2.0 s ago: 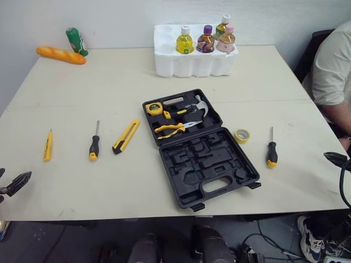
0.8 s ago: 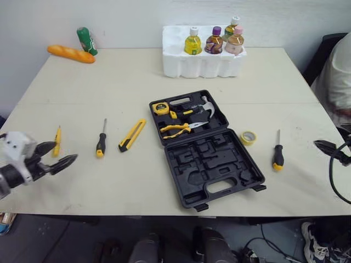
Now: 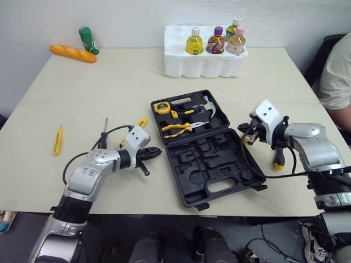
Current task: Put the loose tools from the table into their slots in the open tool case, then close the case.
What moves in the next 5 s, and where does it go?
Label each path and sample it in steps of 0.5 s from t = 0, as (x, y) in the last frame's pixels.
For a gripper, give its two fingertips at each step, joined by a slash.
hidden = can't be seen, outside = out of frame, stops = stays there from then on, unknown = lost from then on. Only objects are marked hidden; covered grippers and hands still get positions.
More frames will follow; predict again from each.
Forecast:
black tool case: (205, 148) (203, 148) (191, 151) (184, 154) (184, 154) (186, 155) stops
black and yellow screwdriver: (103, 139) (102, 140) (98, 141) (98, 141) (98, 141) (101, 140) (104, 139) (104, 139) (104, 139) (103, 124) (172, 140)
left gripper: (160, 150)/(162, 152) (164, 146)/(165, 148) (152, 143)/(152, 146) (149, 142)/(149, 145) (122, 145)/(123, 147) (44, 165)/(49, 168) (22, 170)/(32, 173) (59, 157)/(72, 159) (95, 144)/(112, 145) (101, 130)/(104, 134) (158, 134)/(158, 146)
right gripper: (239, 126)/(238, 128) (229, 128)/(228, 131) (221, 137)/(220, 140) (220, 142)/(219, 145) (244, 144)/(243, 147) (306, 158)/(304, 160) (311, 159)/(309, 168) (264, 146)/(262, 169) (217, 134)/(215, 169) (226, 125)/(218, 155) (247, 149)/(235, 176)

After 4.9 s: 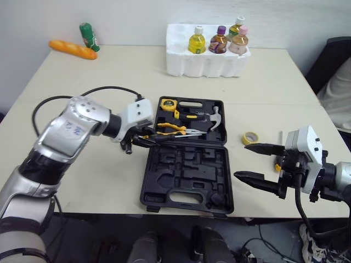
black and yellow screwdriver: (170, 137) (180, 151) (180, 151) (181, 150) (181, 150) (180, 150) (179, 150) (179, 150) (179, 152) stops
yellow voltage tester pen: (57, 138) (57, 138) (58, 138) (59, 137) (60, 137) (59, 138) (58, 138) (58, 138) (63, 142) (67, 146) (61, 143)
yellow utility knife: (134, 133) (134, 133) (135, 133) (135, 133) (136, 133) (135, 133) (135, 133) (135, 133) (137, 138) (138, 140) (135, 138)
left gripper: (156, 131)/(156, 145) (166, 146)/(166, 153) (170, 146)/(171, 152) (174, 146)/(175, 150) (178, 146)/(179, 148) (180, 145)/(181, 148) (182, 145)/(182, 148) (182, 144)/(182, 146) (181, 148)/(181, 151) (180, 151)/(180, 153) (175, 145)/(175, 147)
right gripper: (245, 147)/(234, 174) (257, 158)/(241, 182) (256, 158)/(240, 182) (255, 157)/(239, 181) (254, 157)/(238, 181) (255, 157)/(239, 180) (256, 157)/(240, 180) (256, 157)/(240, 180) (259, 157)/(243, 179) (260, 156)/(244, 178) (257, 153)/(241, 175)

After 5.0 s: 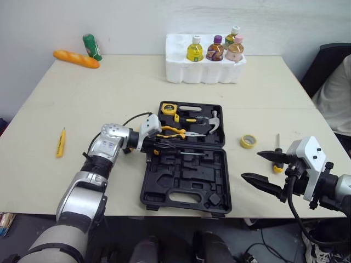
left gripper: (175, 145)/(175, 147) (178, 143)/(179, 146) (184, 149)/(184, 152) (187, 147)/(187, 150) (187, 148)/(187, 151) (134, 146)/(142, 156) (43, 165)/(57, 174) (28, 168)/(48, 173) (65, 152)/(88, 151) (115, 136)/(133, 150) (165, 134)/(164, 166)
right gripper: (257, 153)/(241, 175) (255, 152)/(240, 173) (256, 155)/(241, 176) (258, 155)/(242, 176) (258, 154)/(242, 176) (292, 152)/(273, 169) (334, 156)/(318, 170) (344, 150)/(325, 164) (290, 135)/(273, 158) (285, 149)/(262, 162) (290, 157)/(268, 163)

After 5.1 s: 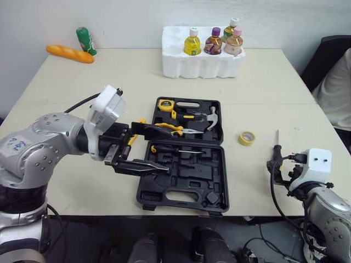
black and yellow screwdriver: (278, 152) (281, 150) (284, 140) (241, 150) (198, 159) (193, 160) stops
left gripper: (174, 135)/(169, 169) (179, 133)/(173, 164) (168, 134)/(164, 165) (149, 141)/(148, 170) (131, 148)/(131, 176) (139, 146)/(139, 173) (140, 145)/(140, 173) (141, 144)/(142, 171) (128, 148)/(129, 172) (64, 165)/(66, 179) (0, 182)/(4, 186)
right gripper: (291, 158)/(269, 163) (287, 156)/(276, 158) (291, 147)/(280, 150) (245, 151)/(239, 156) (200, 156)/(198, 162) (193, 156)/(192, 162) (193, 142)/(188, 159) (188, 157)/(187, 160) (204, 158)/(202, 162) (277, 159)/(274, 166) (350, 159)/(346, 169)

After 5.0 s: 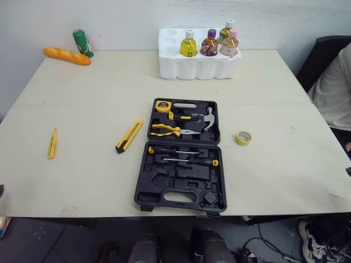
yellow voltage tester pen: (53, 144) (49, 145) (53, 143) (53, 142) (55, 140) (58, 140) (67, 123) (158, 161) (165, 163) (170, 164) (170, 165)
left gripper: (0, 182)/(4, 186) (3, 173)/(27, 171) (64, 143)/(89, 146) (82, 143)/(104, 147) (32, 153)/(58, 148) (47, 146)/(66, 145) (66, 130)/(70, 132) (146, 156)/(145, 167) (156, 157)/(154, 167) (160, 155)/(158, 168) (162, 154)/(159, 167)
right gripper: (350, 159)/(346, 169) (350, 146)/(336, 157) (304, 122)/(286, 140) (256, 127)/(246, 156) (237, 124)/(230, 157) (221, 126)/(217, 161) (233, 130)/(229, 162) (241, 161)/(236, 192) (243, 167)/(235, 196) (245, 172)/(235, 199) (245, 171)/(235, 199)

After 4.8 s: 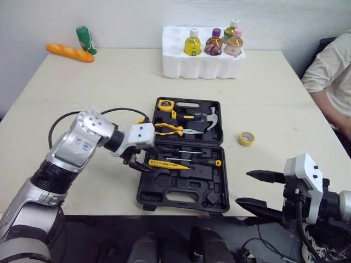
yellow utility knife: (132, 135) (133, 135) (134, 137) (135, 139) (133, 139) (132, 136) (133, 133) (132, 129) (132, 124) (152, 145) (185, 181)
left gripper: (159, 152)/(155, 171) (166, 157)/(166, 160) (167, 160)/(166, 164) (168, 163)/(167, 166) (140, 146)/(147, 156) (66, 140)/(85, 147) (48, 140)/(69, 143) (81, 133)/(96, 138) (114, 126)/(123, 133) (147, 142)/(149, 152) (179, 172)/(175, 186)
right gripper: (246, 173)/(236, 201) (244, 168)/(234, 196) (242, 171)/(232, 198) (241, 171)/(231, 197) (276, 159)/(259, 178) (330, 154)/(313, 168) (331, 155)/(317, 170) (297, 152)/(284, 172) (263, 149)/(251, 174) (255, 160)/(243, 187) (264, 180)/(251, 209)

